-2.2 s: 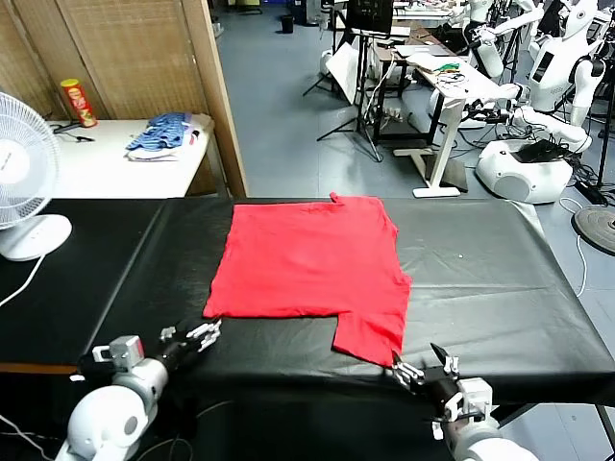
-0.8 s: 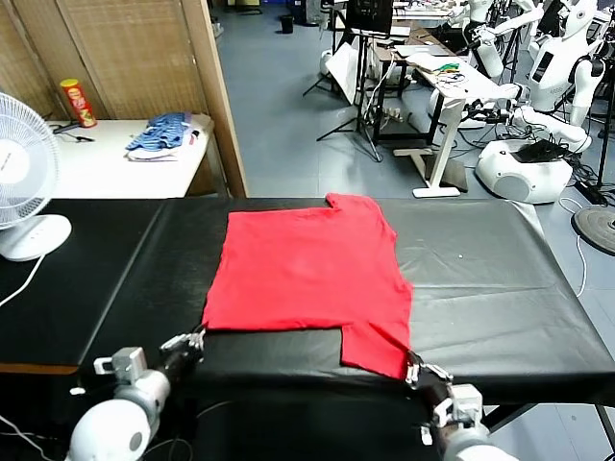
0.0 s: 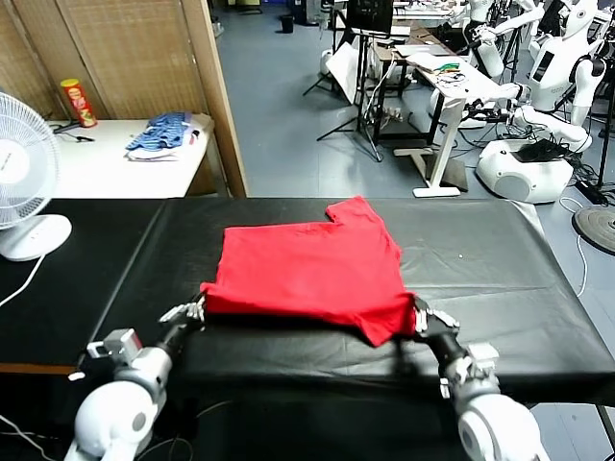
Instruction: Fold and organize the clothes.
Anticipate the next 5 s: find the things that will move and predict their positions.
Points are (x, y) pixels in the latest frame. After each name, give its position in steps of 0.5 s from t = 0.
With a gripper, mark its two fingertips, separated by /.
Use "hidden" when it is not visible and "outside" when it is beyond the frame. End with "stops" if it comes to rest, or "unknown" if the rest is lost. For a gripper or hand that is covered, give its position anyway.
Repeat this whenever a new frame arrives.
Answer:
red T-shirt: (314, 272) (310, 263) (310, 263) (310, 263) (310, 266) (310, 282) (310, 297) (309, 306) stops
robot's left gripper: (206, 290)/(209, 289) (204, 285)/(207, 285) (195, 291)/(217, 289) (195, 307)/(228, 303) (207, 310)/(210, 310) (196, 333)/(200, 334) (192, 358)/(200, 359) (183, 297)/(220, 299) (201, 259)/(232, 258) (212, 265)/(239, 264) (228, 260)/(231, 260)
robot's right gripper: (406, 277)/(403, 278) (387, 266)/(385, 266) (410, 289)/(378, 299) (402, 305)/(384, 311) (405, 306)/(402, 306) (415, 346)/(412, 347) (425, 356)/(400, 361) (437, 273)/(401, 278) (409, 241)/(379, 245) (388, 241)/(364, 242) (375, 232)/(372, 232)

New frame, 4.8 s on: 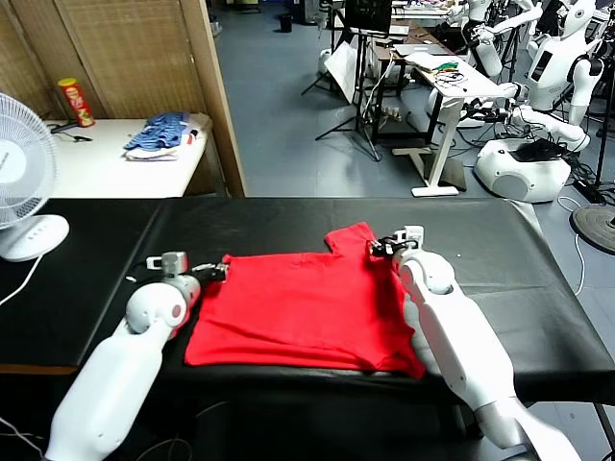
red T-shirt: (309, 306) (307, 310) (304, 313) (301, 317) (301, 322) (302, 325) (302, 325) (302, 325) (298, 319) stops
robot's left gripper: (227, 264)/(233, 263) (223, 252)/(225, 252) (212, 260)/(214, 260) (211, 280)/(214, 280) (210, 306)/(213, 307) (185, 302)/(219, 308) (196, 295)/(228, 293) (209, 299)/(220, 298) (205, 285)/(209, 285) (183, 290)/(216, 290) (196, 308)/(217, 307)
robot's right gripper: (376, 239)/(370, 239) (378, 225)/(376, 225) (390, 257)/(388, 257) (391, 297)/(389, 298) (393, 312)/(390, 313) (434, 280)/(399, 284) (415, 287)/(382, 288) (393, 292)/(389, 292) (392, 288)/(383, 288) (415, 284)/(380, 288) (416, 283)/(380, 287)

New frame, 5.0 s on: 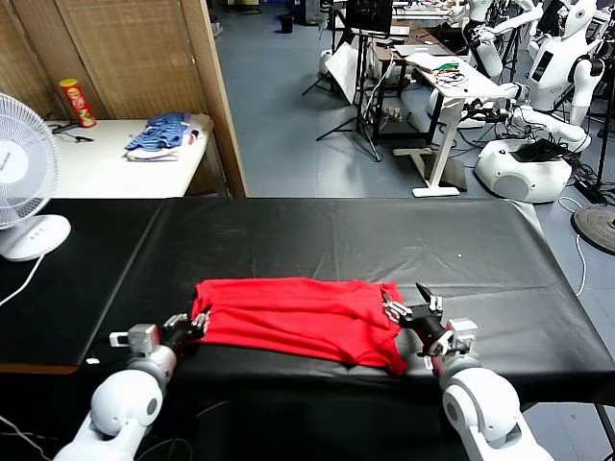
red T-shirt: (298, 319) (265, 314) (223, 305) (258, 305) (258, 308) (258, 308) (258, 308) (258, 308) (258, 308) (258, 308) (210, 298)
robot's left gripper: (196, 308)/(217, 307) (182, 301)/(185, 302) (140, 281)/(144, 281) (258, 283)/(261, 284) (283, 291)/(291, 292) (236, 287)/(270, 289) (177, 296)/(215, 295) (170, 301)/(207, 298) (189, 296)/(220, 289) (204, 301)/(223, 292) (206, 294)/(209, 293)
robot's right gripper: (416, 283)/(380, 287) (421, 281)/(385, 284) (427, 286)/(389, 289) (439, 297)/(401, 297) (432, 296)/(394, 298) (366, 282)/(333, 291) (309, 274)/(278, 292) (326, 253)/(294, 265) (349, 267)/(315, 276) (368, 277)/(332, 284) (386, 280)/(349, 286)

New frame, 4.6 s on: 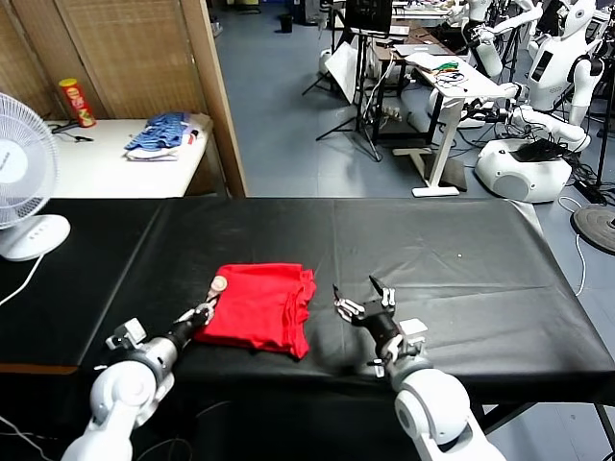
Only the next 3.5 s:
red T-shirt: (258, 308) (198, 295) (162, 284) (205, 290) (242, 299) (252, 299) (259, 296) (267, 292)
robot's left gripper: (209, 301)/(222, 294) (193, 292)/(196, 292) (109, 256)/(113, 257) (212, 270)/(215, 270) (278, 277)/(297, 282) (228, 271)/(266, 279) (183, 284)/(223, 287) (174, 299)/(214, 302)
robot's right gripper: (368, 276)/(332, 284) (391, 281)/(354, 288) (401, 283)/(363, 289) (407, 293)/(368, 299) (372, 312)/(337, 321) (312, 303)/(284, 307) (304, 273)/(301, 274) (371, 286)/(337, 299)

